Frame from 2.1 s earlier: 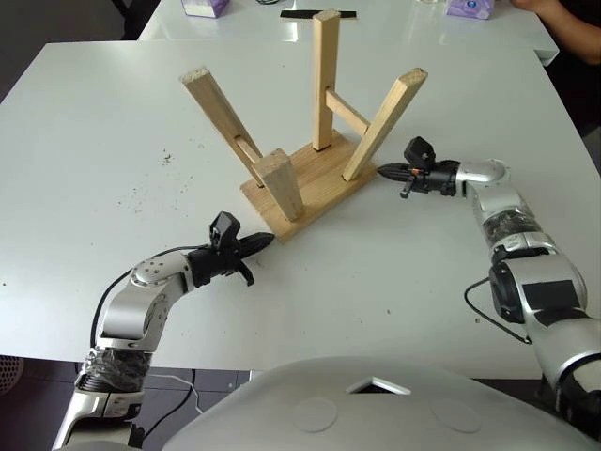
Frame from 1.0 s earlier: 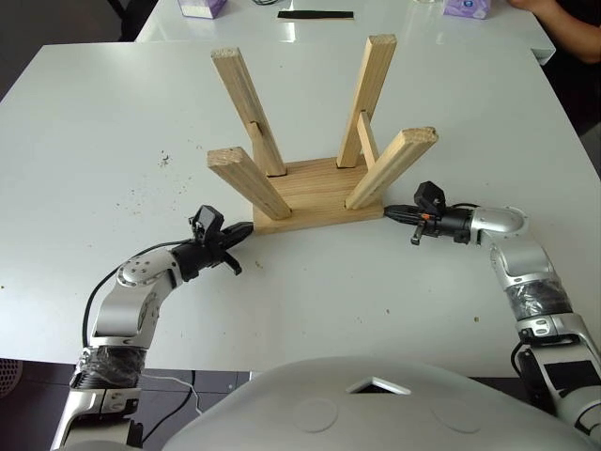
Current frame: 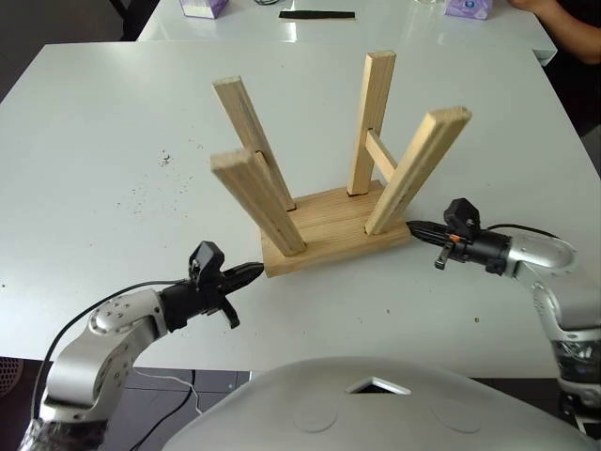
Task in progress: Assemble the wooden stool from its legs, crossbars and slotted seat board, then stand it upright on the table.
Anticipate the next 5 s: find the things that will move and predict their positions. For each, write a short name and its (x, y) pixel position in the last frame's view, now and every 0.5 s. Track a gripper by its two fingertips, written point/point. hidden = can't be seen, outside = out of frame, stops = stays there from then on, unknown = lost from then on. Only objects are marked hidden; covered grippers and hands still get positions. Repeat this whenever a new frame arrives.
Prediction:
wooden stool: (333, 187) (331, 191) (329, 192) (328, 193) (327, 193) (329, 192) (329, 175) (328, 136) (325, 85) (312, 75) (314, 88)
left gripper: (263, 264)/(264, 268) (243, 247)/(245, 251) (243, 245)/(248, 257) (243, 243)/(250, 264) (245, 241)/(255, 267) (258, 237)/(269, 258) (266, 224)/(276, 241) (265, 196)/(274, 213) (245, 124)/(249, 117) (226, 79)/(216, 57) (232, 90)/(222, 67)
right gripper: (407, 222)/(407, 225) (429, 230)/(427, 239) (422, 231)/(420, 245) (415, 232)/(412, 252) (407, 232)/(403, 257) (397, 234)/(391, 254) (400, 213)/(393, 231) (424, 159)/(417, 178) (420, 110)/(423, 95) (389, 96)/(398, 72) (391, 99)/(401, 74)

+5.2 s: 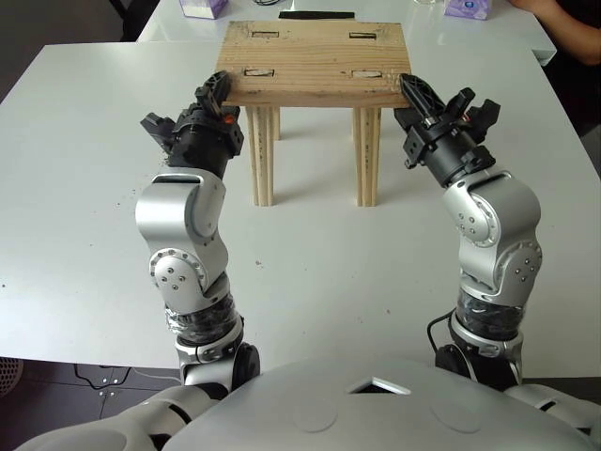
left gripper: (235, 94)/(224, 71) (234, 97)/(222, 68) (217, 112)/(220, 89) (201, 128)/(219, 110) (184, 144)/(218, 132) (185, 136)/(218, 124) (186, 131)/(220, 119) (189, 131)/(223, 117) (188, 133)/(222, 117) (177, 139)/(210, 121) (169, 145)/(201, 127)
right gripper: (392, 100)/(402, 74) (409, 93)/(418, 55) (404, 101)/(422, 76) (398, 108)/(426, 97) (392, 116)/(430, 117) (396, 114)/(434, 116) (401, 113)/(438, 114) (404, 110)/(441, 111) (404, 110)/(440, 111) (396, 106)/(432, 107) (385, 98)/(419, 97)

